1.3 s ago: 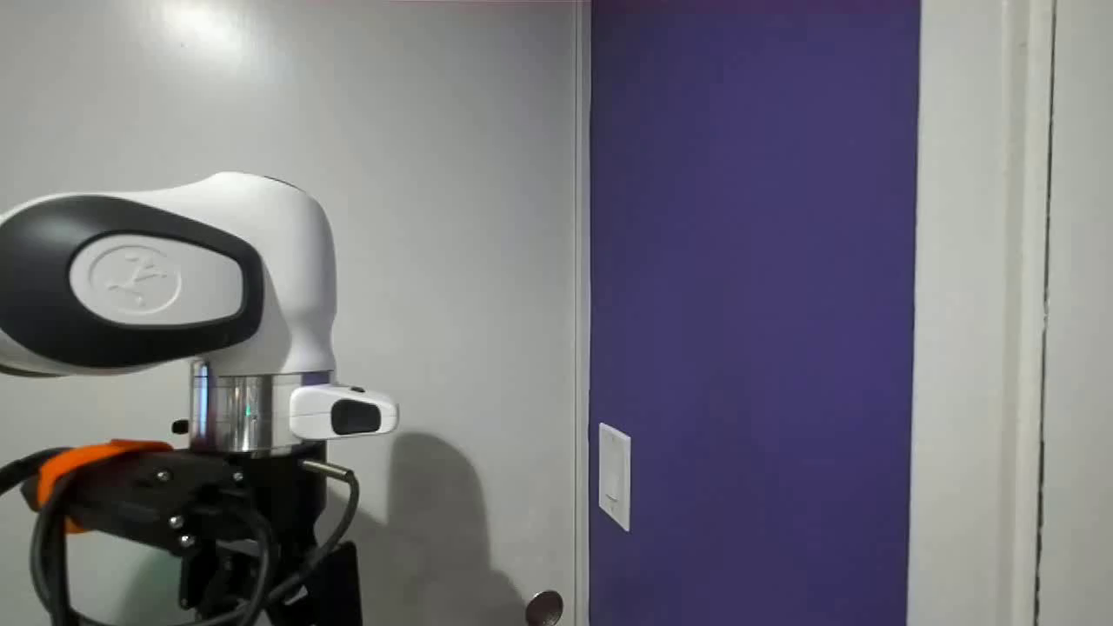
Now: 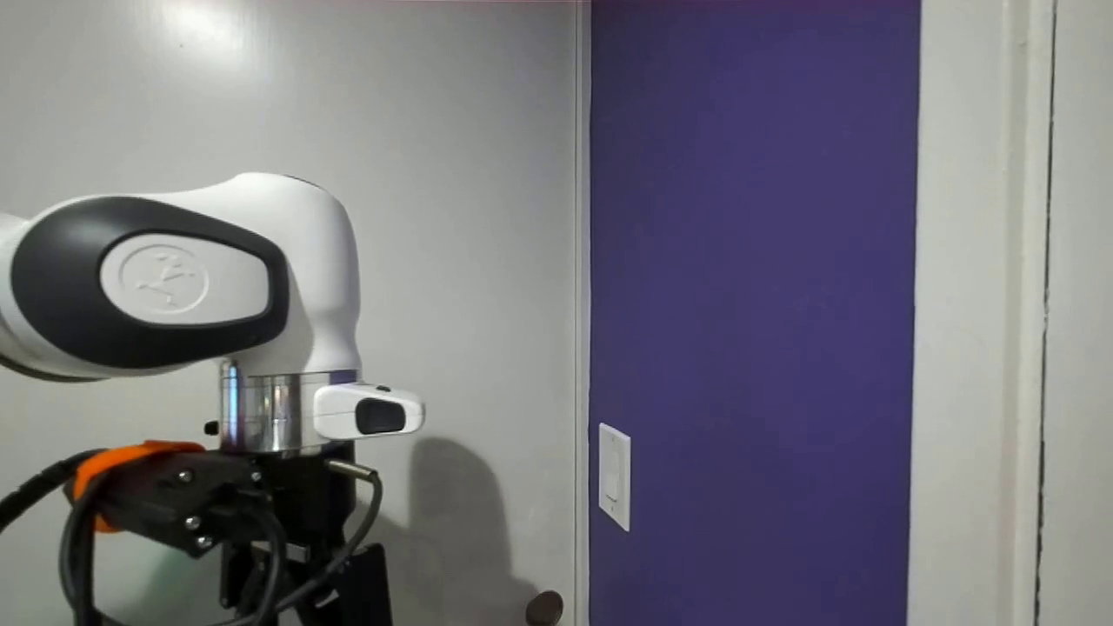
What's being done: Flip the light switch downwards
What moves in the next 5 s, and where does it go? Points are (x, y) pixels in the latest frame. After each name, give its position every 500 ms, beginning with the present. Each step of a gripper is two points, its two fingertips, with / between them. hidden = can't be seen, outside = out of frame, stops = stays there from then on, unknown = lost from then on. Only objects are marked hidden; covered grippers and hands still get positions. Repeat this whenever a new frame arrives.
gripper: outside outside/(426, 615) (586, 554)/(522, 546) (601, 517)/(548, 510) (604, 518)/(552, 508) (609, 509)/(565, 497) (617, 490)/(572, 482) (618, 482)/(592, 476) (601, 485)/(600, 485) (601, 498)/(601, 498) (607, 500)/(606, 500)

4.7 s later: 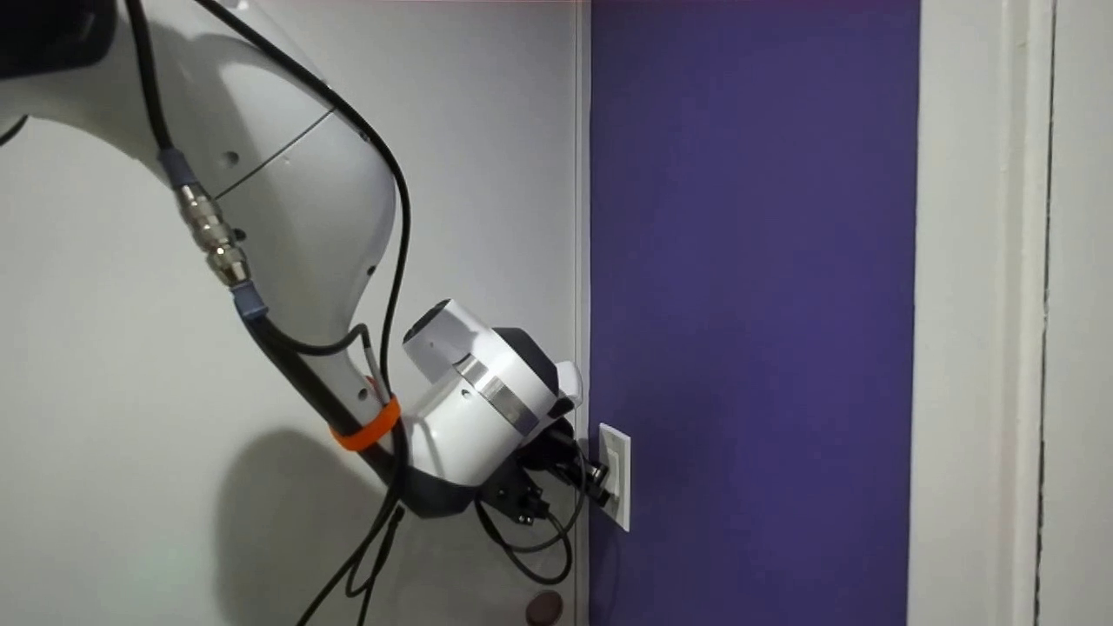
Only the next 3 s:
gripper: (603, 500)/(602, 500) (607, 500)/(606, 500) (587, 501)/(587, 501) (562, 526)/(548, 519) (564, 542)/(528, 527) (572, 526)/(528, 517) (568, 470)/(526, 472)

